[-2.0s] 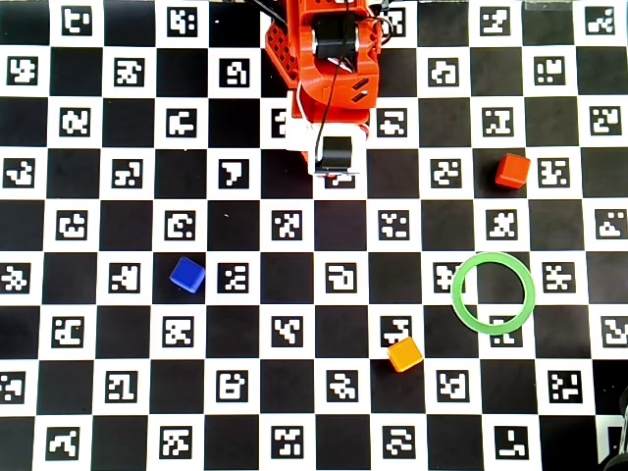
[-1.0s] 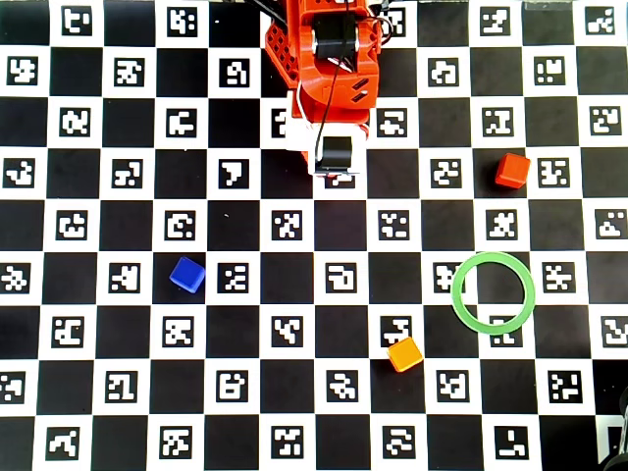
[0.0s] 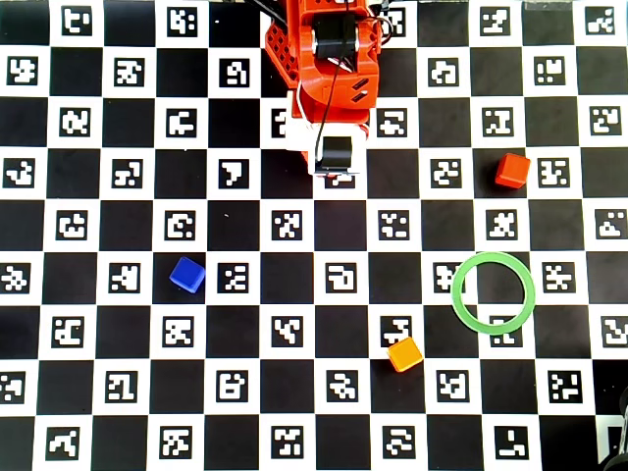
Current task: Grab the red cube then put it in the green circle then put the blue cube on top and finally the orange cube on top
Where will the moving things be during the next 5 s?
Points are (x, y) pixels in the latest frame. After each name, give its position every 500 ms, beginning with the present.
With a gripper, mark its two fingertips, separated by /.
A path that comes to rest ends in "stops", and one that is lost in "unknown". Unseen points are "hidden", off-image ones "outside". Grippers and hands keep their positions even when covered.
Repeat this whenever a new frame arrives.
red robot gripper: (325, 175)/(334, 177) (325, 175)/(334, 177) (333, 168)/(343, 171) (352, 151)/(363, 156) (419, 149)/(435, 158) (472, 155)/(516, 182) (492, 156)/(550, 186) (505, 154)/(561, 182) (508, 156)/(566, 181) (501, 160)/(557, 185) (497, 163)/(542, 184)

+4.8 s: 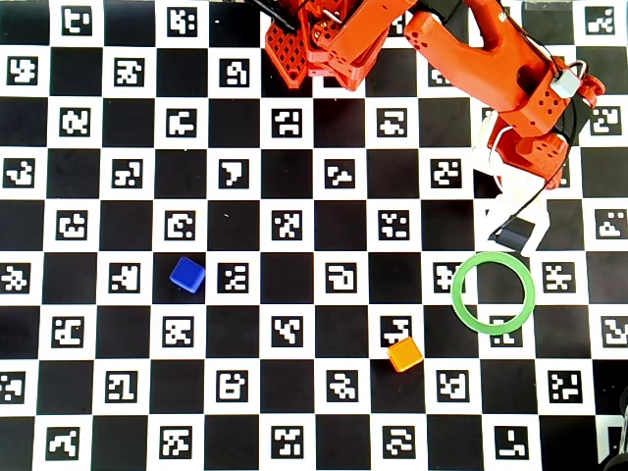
red cube: hidden (507, 170) hidden hidden hidden hidden (504, 283) (502, 288) (502, 290) (499, 290) (496, 288)
red robot gripper: (498, 162)/(551, 187) (495, 164)/(529, 178) (475, 168)/(502, 184) (468, 184)/(489, 206) (478, 213)/(494, 239) (492, 244)/(503, 274) (502, 270)/(509, 303) (501, 274)/(506, 306) (501, 276)/(506, 308) (499, 277)/(503, 308) (496, 275)/(501, 307)

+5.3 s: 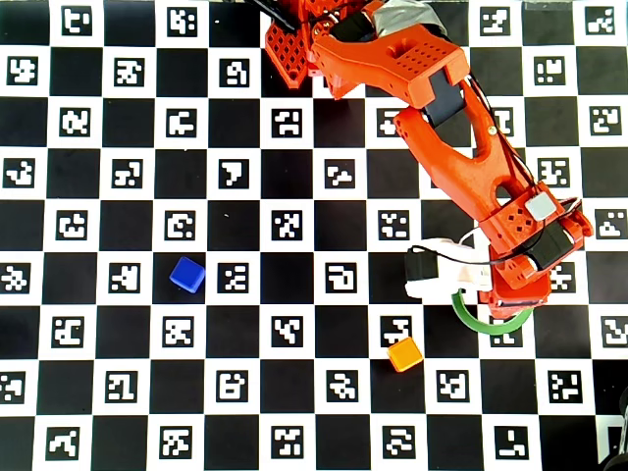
red robot gripper: (496, 275)/(500, 307) (495, 271)/(502, 327) (496, 269)/(501, 332) (503, 262)/(509, 334) (477, 247)/(482, 330) (339, 232)/(326, 318) (216, 224)/(187, 302) (186, 239)/(154, 308) (183, 249)/(151, 313) (189, 252)/(161, 309) (192, 255)/(167, 307)

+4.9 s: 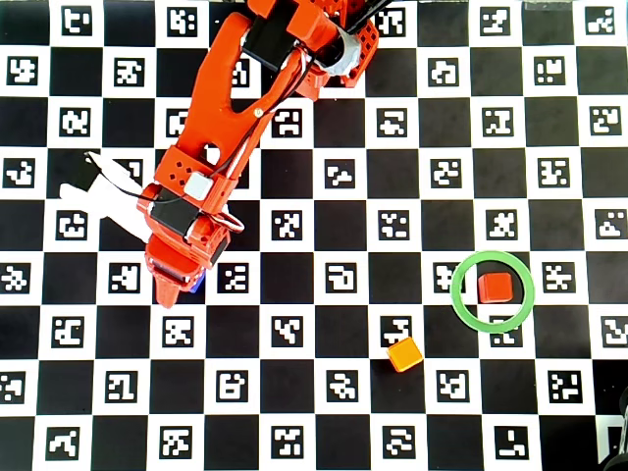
blue cube: (187, 275) (187, 275) hidden hidden hidden hidden hidden hidden (460, 255) (501, 270) (501, 281)
red robot gripper: (192, 254)/(167, 306) (192, 257)/(168, 308) (194, 261)/(179, 301) (194, 261)/(181, 294) (196, 257)/(184, 287) (209, 251)/(196, 283) (284, 238)/(275, 271) (396, 235)/(393, 268) (462, 241)/(466, 276) (500, 255)/(505, 289) (501, 267)/(507, 299)

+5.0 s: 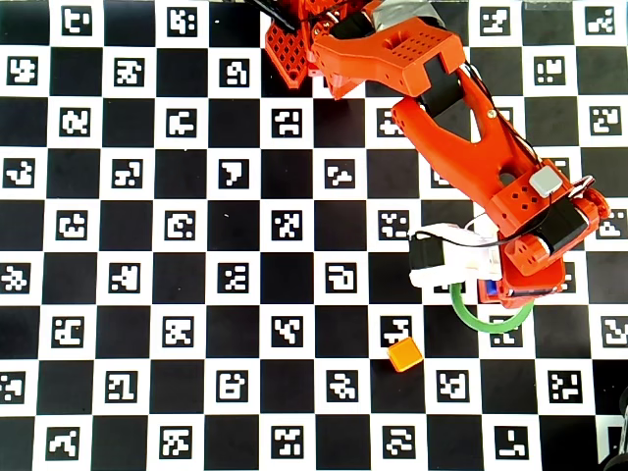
red robot gripper: (501, 267)/(507, 299) (501, 270)/(506, 302) (502, 273)/(507, 305) (504, 271)/(509, 303) (504, 270)/(509, 306) (504, 267)/(507, 318) (503, 265)/(506, 331) (502, 248)/(508, 325) (474, 255)/(476, 341) (450, 295)/(443, 376) (450, 311)/(441, 391)

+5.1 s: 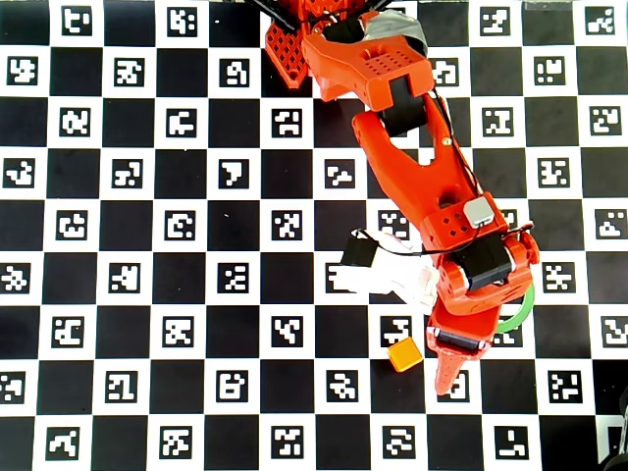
red robot gripper: (450, 314)/(441, 393) (440, 325)/(417, 395) (431, 331)/(395, 395) (418, 336)/(377, 391) (413, 340)/(371, 386) (413, 341)/(379, 378) (412, 341)/(389, 369) (401, 324)/(382, 351) (387, 302)/(371, 331) (373, 280)/(359, 311) (456, 249)/(458, 285)

